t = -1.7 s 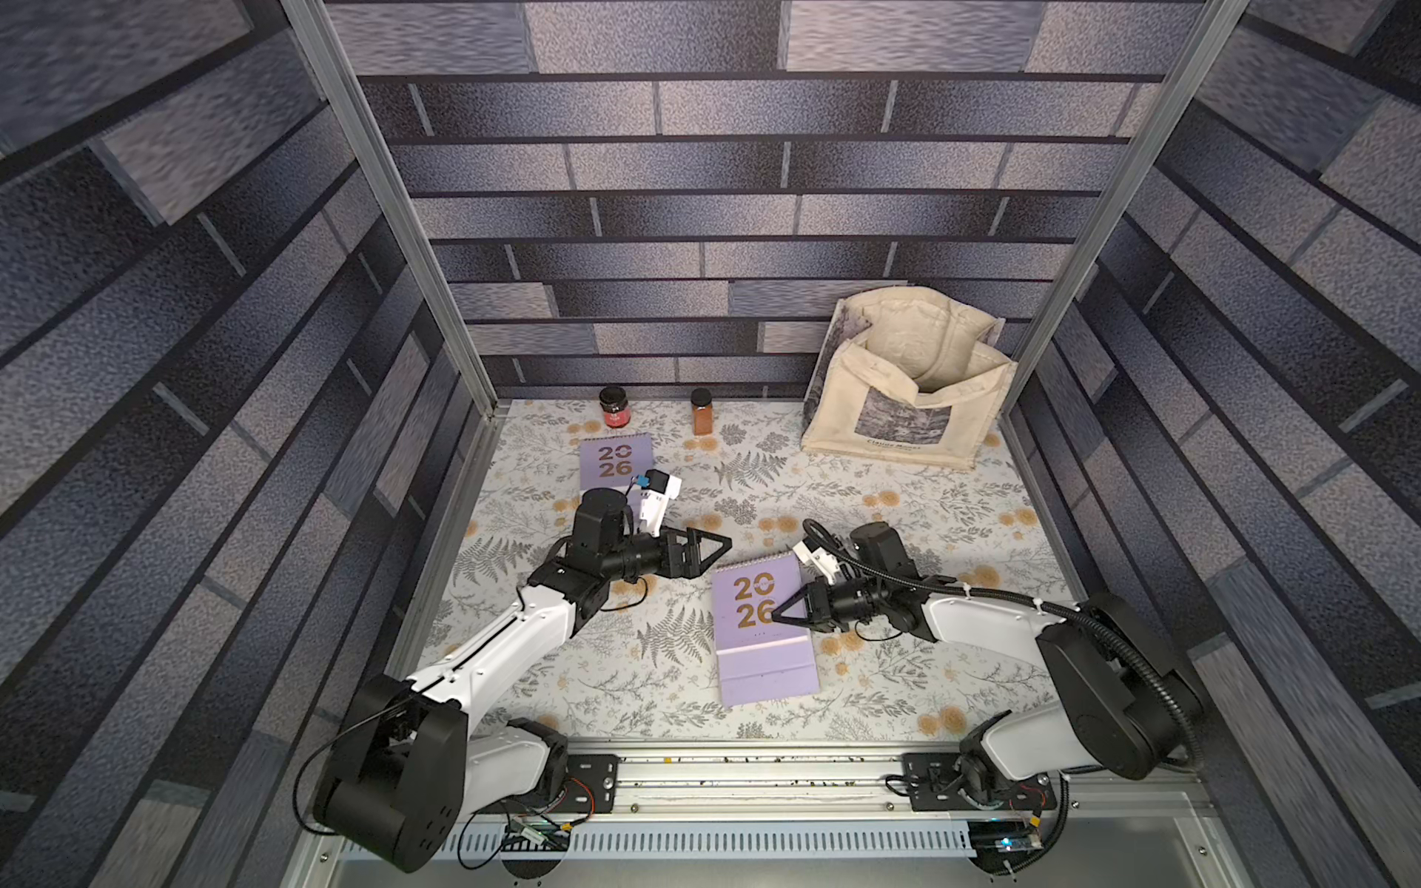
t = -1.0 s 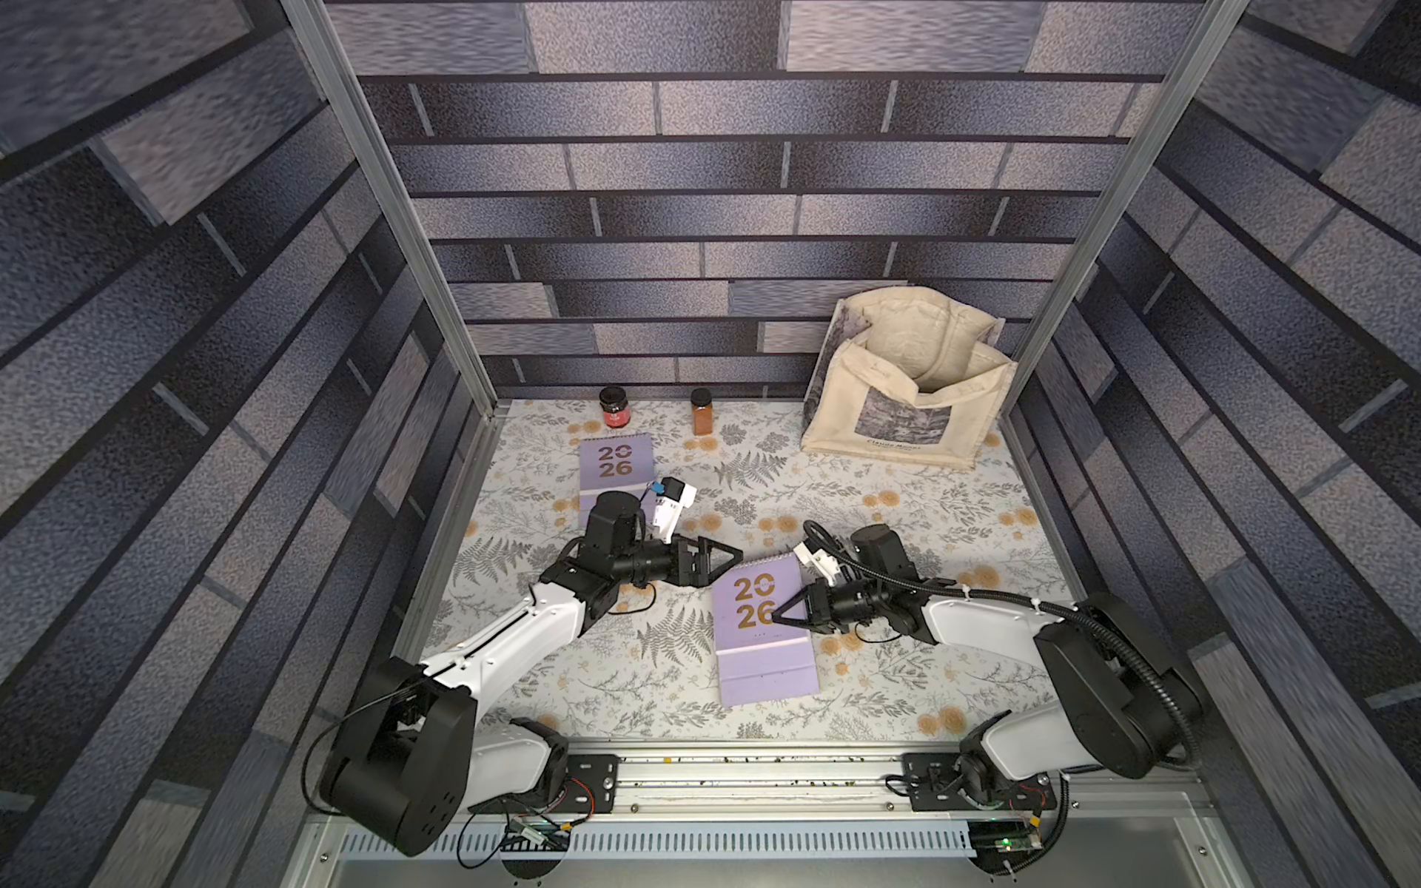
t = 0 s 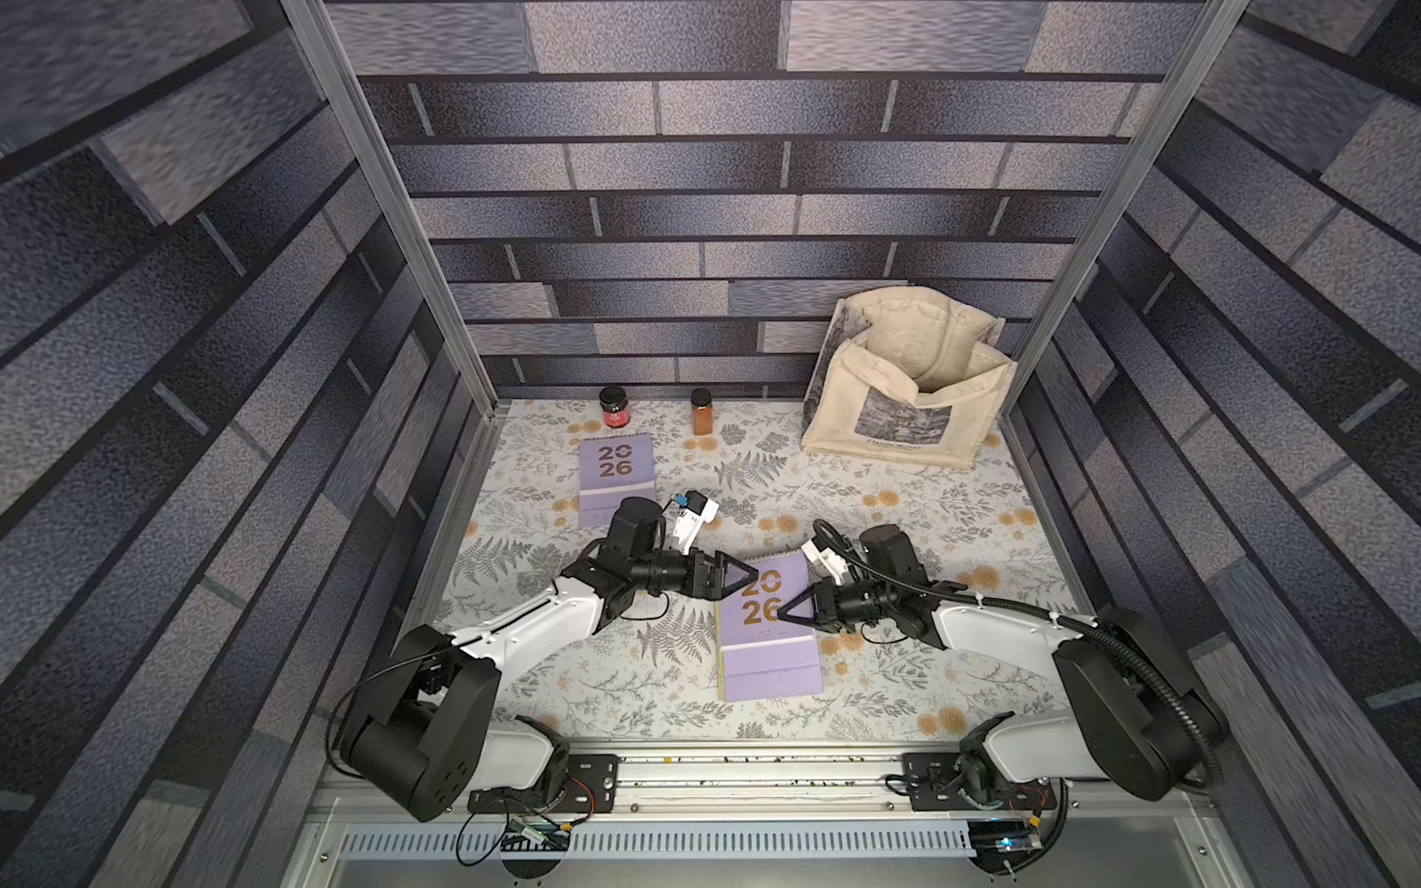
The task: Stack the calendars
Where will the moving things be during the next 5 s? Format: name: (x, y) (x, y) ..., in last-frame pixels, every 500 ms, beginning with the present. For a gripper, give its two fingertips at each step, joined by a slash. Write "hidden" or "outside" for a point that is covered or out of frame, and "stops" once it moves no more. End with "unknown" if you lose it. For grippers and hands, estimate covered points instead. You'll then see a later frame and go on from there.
robot's left gripper: (727, 569)/(756, 575) (727, 567)/(756, 575) (728, 569)/(757, 575) (731, 578)/(759, 582) (734, 582)/(762, 586) (739, 583)/(764, 587) (738, 582)/(764, 587) (738, 582)/(764, 586) (714, 549)/(748, 554) (681, 551)/(718, 550) (676, 551)/(713, 549)
robot's right gripper: (780, 614)/(782, 615) (779, 618)/(782, 619) (778, 620)/(780, 622) (778, 619)/(780, 621) (777, 619)/(779, 621) (779, 620)/(790, 626) (778, 611)/(801, 621) (795, 618)/(835, 628) (796, 605)/(839, 614) (775, 602)/(820, 608) (765, 609)/(811, 613)

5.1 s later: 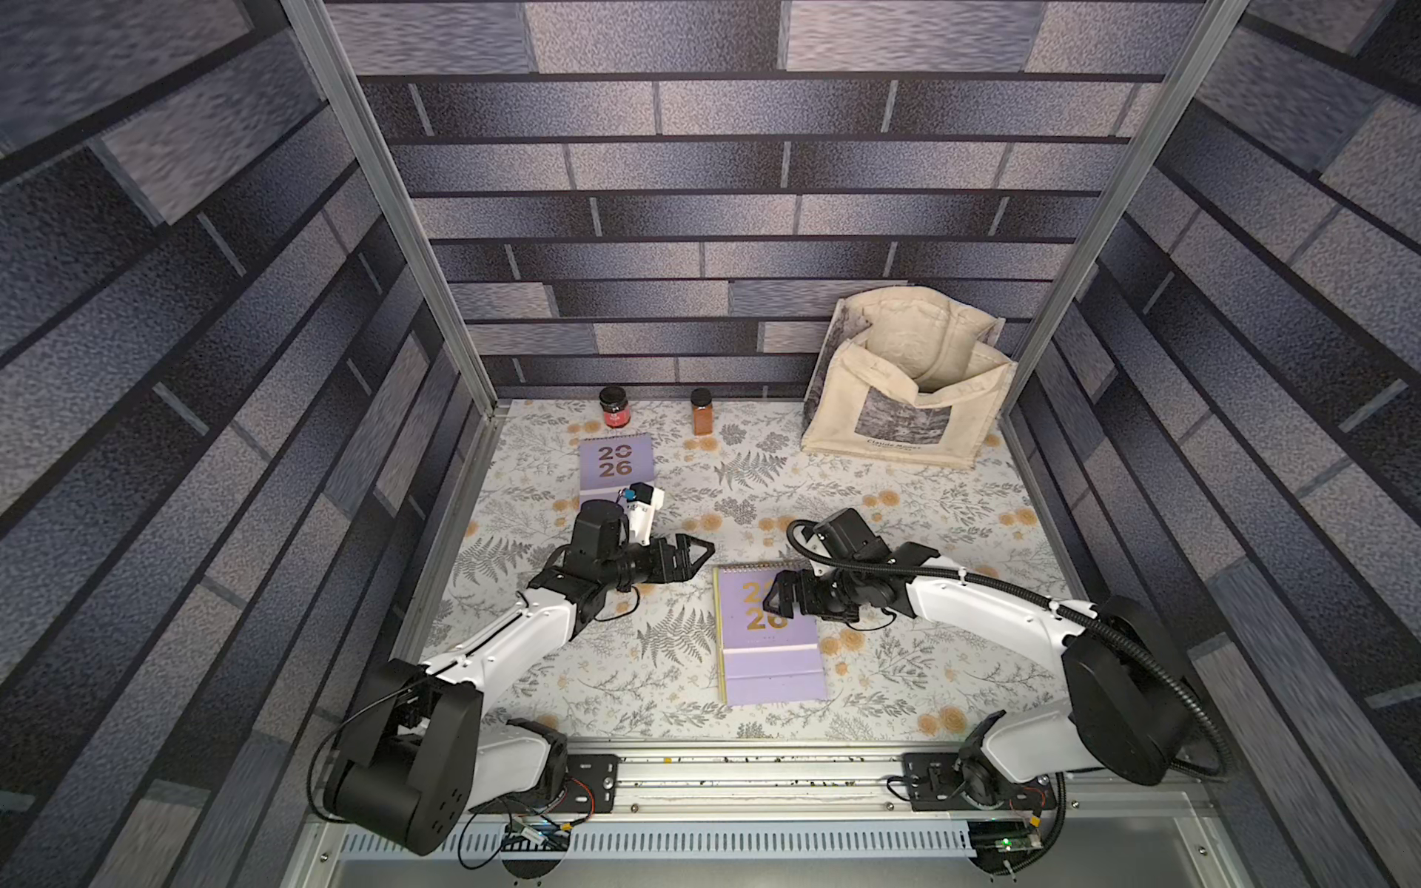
robot's right gripper: (764, 607)/(810, 612) (762, 609)/(809, 613) (760, 612)/(809, 614) (760, 600)/(810, 600) (758, 600)/(808, 601) (770, 611)/(821, 614) (764, 645)/(816, 645) (757, 652)/(809, 652) (757, 649)/(810, 649) (757, 628)/(810, 629) (756, 629)/(810, 629)

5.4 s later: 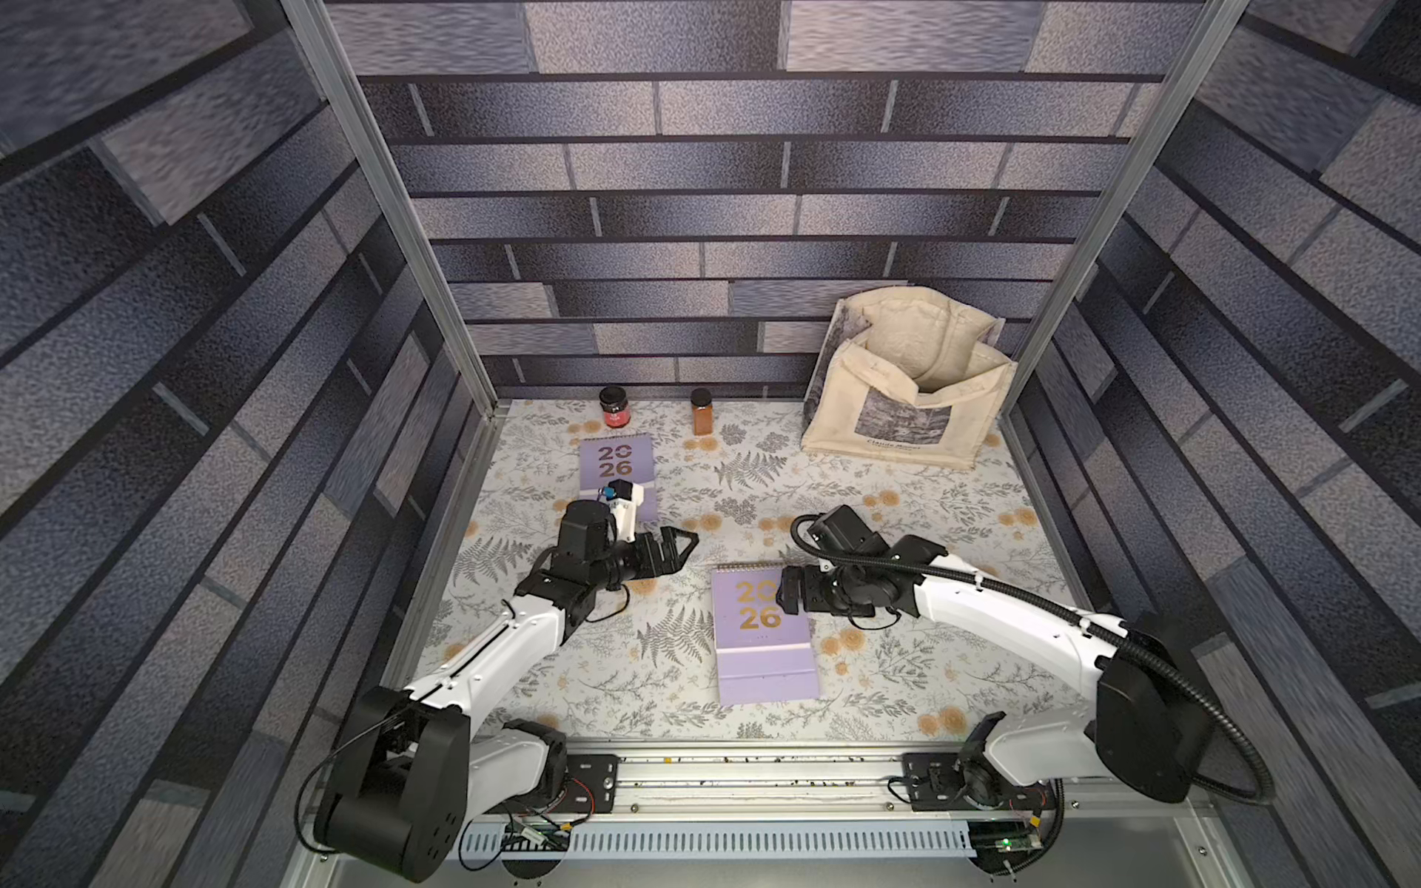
purple 2026 desk calendar: (617, 480) (617, 480) (617, 480) (617, 480) (617, 480) (619, 480) (626, 484) (633, 488) (641, 490) (647, 491) (653, 497)
robot's left gripper: (656, 545)/(695, 538) (567, 496)/(603, 468) (562, 475)/(594, 451) (560, 473)/(594, 453) (568, 477)/(604, 461) (576, 476)/(612, 463) (590, 481)/(626, 470) (598, 496)/(632, 484) (601, 496)/(634, 483) (609, 487)/(642, 475) (619, 486)/(648, 474)
robot's right gripper: (778, 598)/(831, 601) (721, 513)/(768, 509) (665, 494)/(705, 492) (629, 492)/(668, 493) (628, 495)/(666, 497) (626, 498)/(665, 500) (625, 508)/(662, 510) (641, 513)/(681, 516) (650, 475)/(688, 480) (648, 489)/(684, 494) (651, 515)/(687, 517)

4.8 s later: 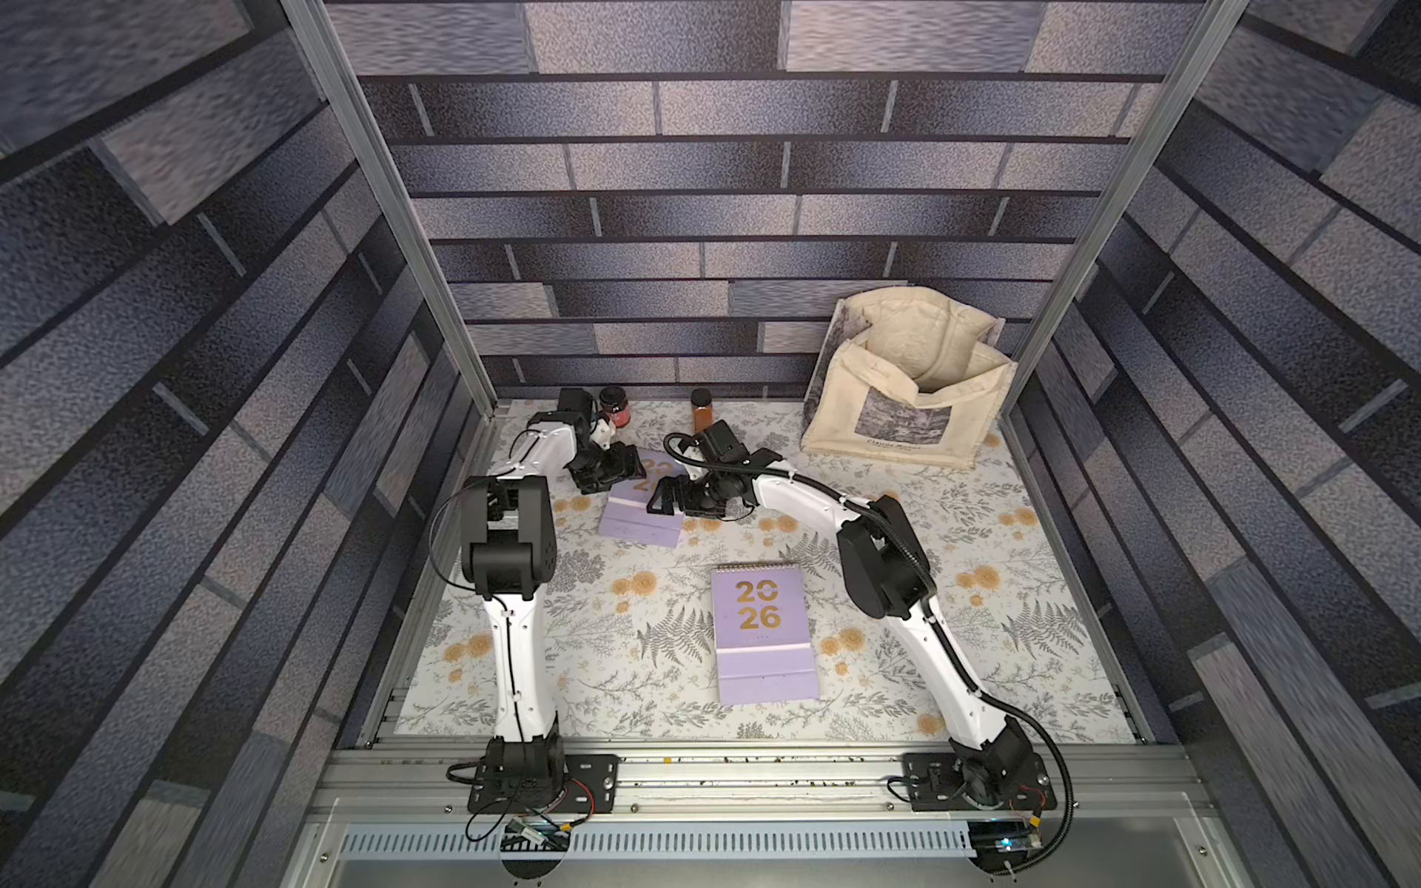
purple 2026 desk calendar: (648, 495) (659, 499) (659, 499) (659, 497) (655, 497) (657, 492) (659, 486) (675, 499) stops
robot's left gripper: (613, 486)/(646, 475) (623, 488)/(651, 476) (624, 488)/(653, 476) (627, 488)/(656, 476) (625, 486)/(653, 474) (625, 485)/(653, 473) (631, 485)/(657, 474) (643, 486)/(668, 474) stops
robot's right gripper: (647, 509)/(684, 512) (665, 507)/(701, 513) (670, 495)/(707, 505) (665, 491)/(695, 503) (673, 494)/(690, 502) (675, 489)/(686, 494) (673, 481)/(682, 485) (681, 500)/(707, 512) (701, 492)/(733, 508) (692, 487)/(721, 503) (688, 484)/(712, 498)

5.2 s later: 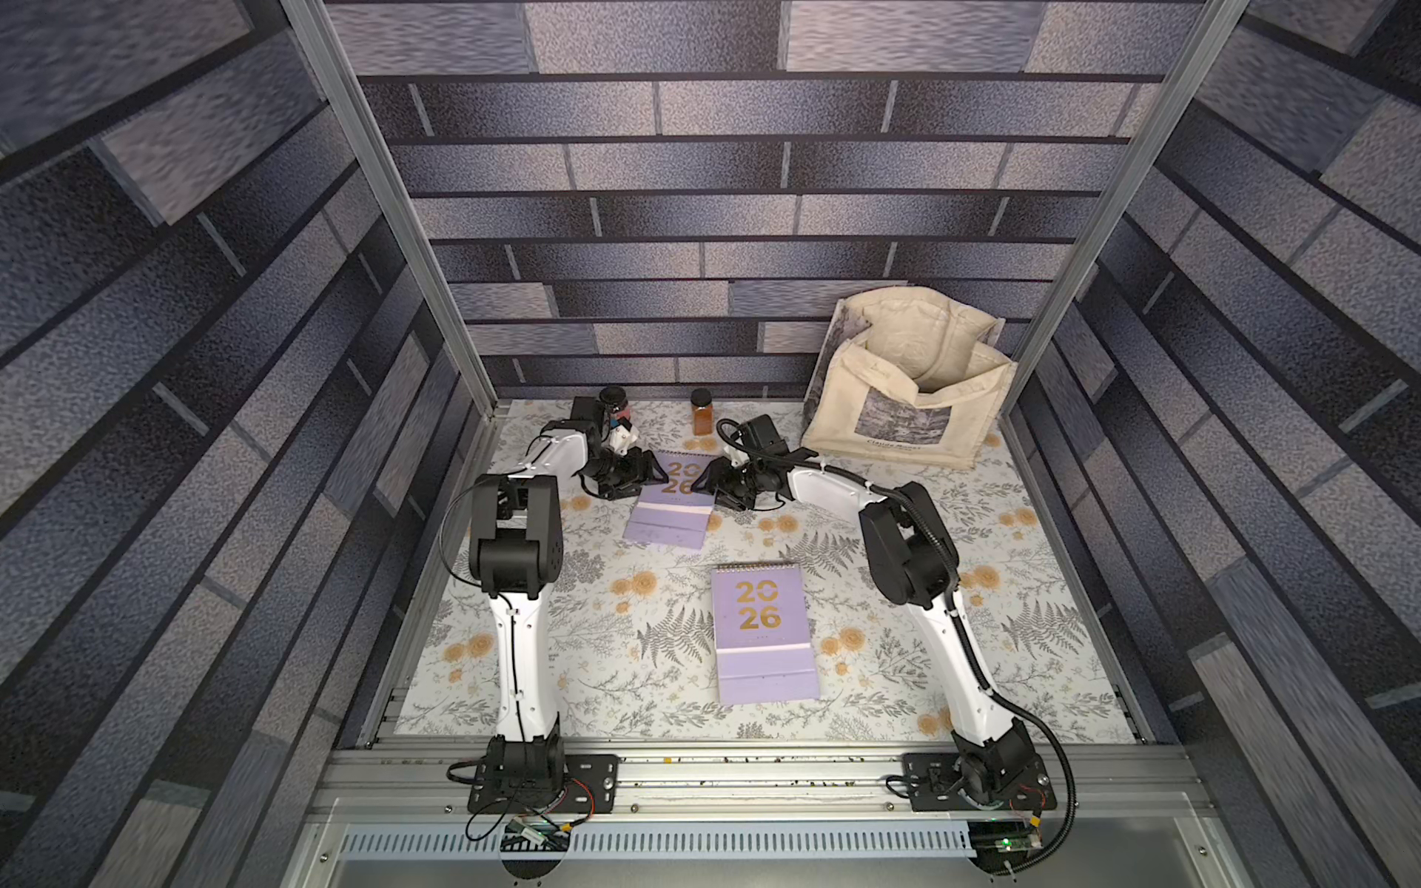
purple 2026 desk calendar: (675, 497) (679, 490) (684, 487) (714, 511) (749, 539) (773, 572) (766, 604) (762, 615) stops
robot's left gripper: (643, 491)/(669, 480) (654, 491)/(676, 479) (650, 491)/(674, 479) (643, 444)/(668, 431) (672, 486)/(704, 484) (682, 531)/(714, 538) (680, 539)/(712, 548) stops
robot's right gripper: (690, 488)/(708, 499) (682, 491)/(694, 498) (684, 487)/(688, 489) (702, 474)/(705, 476) (754, 496)/(757, 498) (779, 577)/(782, 579) (767, 612)/(769, 614) (762, 615)/(765, 616) stops

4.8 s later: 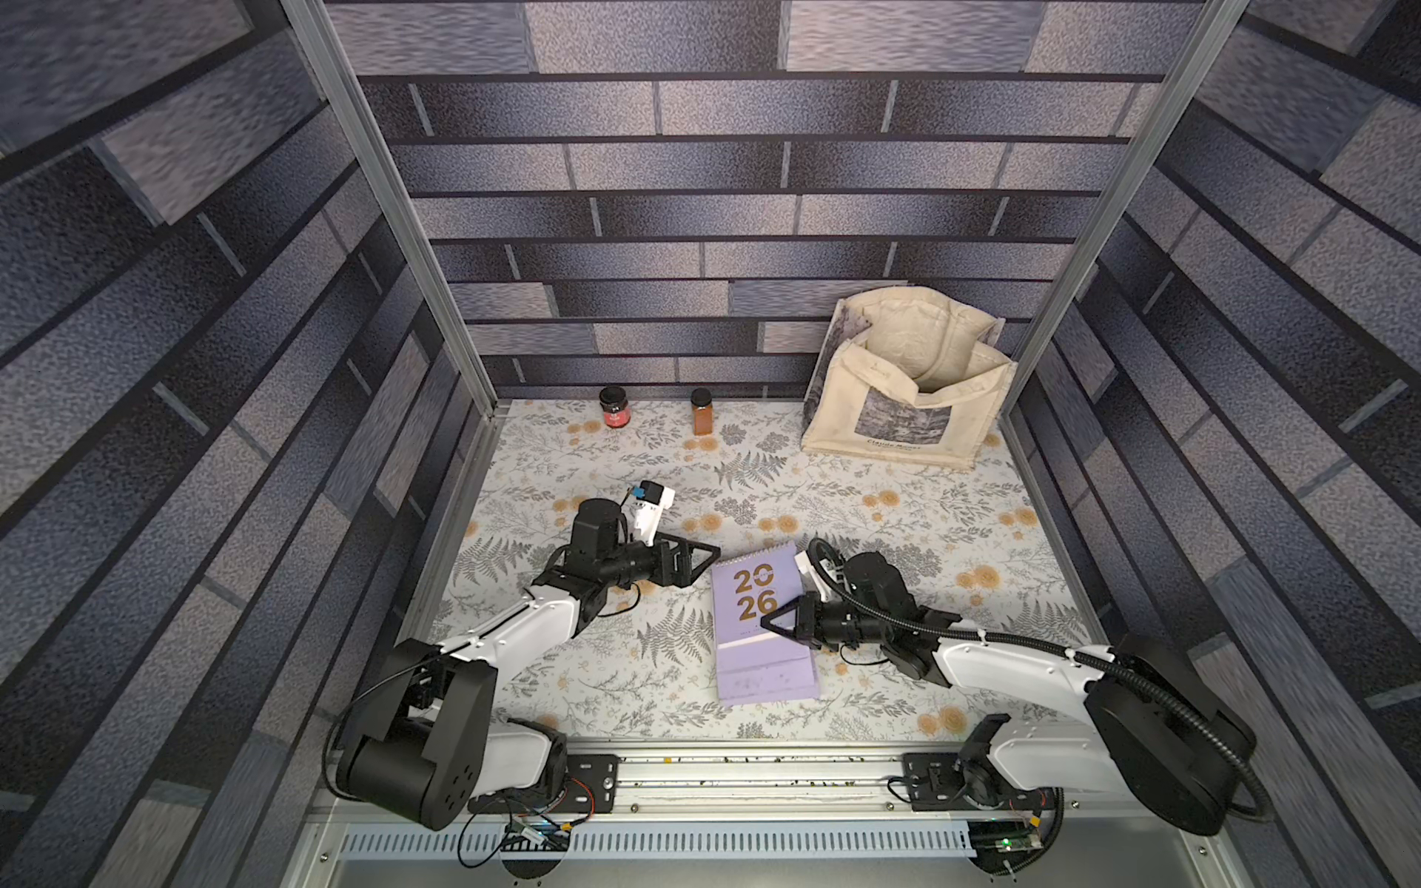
robot's left gripper: (687, 543)/(719, 553) (687, 545)/(720, 555) (694, 549)/(725, 560) (717, 567)/(743, 579) (737, 574)/(760, 587) (738, 576)/(762, 588) (739, 575)/(762, 587) (738, 575)/(762, 586) (732, 563)/(760, 575) (689, 561)/(723, 569) (690, 568)/(721, 572)
robot's right gripper: (762, 624)/(764, 626) (762, 625)/(764, 627) (761, 627)/(764, 628) (762, 627)/(764, 629) (762, 628)/(765, 630) (764, 630)/(778, 638) (769, 624)/(795, 636) (782, 628)/(821, 643) (789, 622)/(836, 634) (779, 594)/(828, 602) (766, 588)/(814, 593)

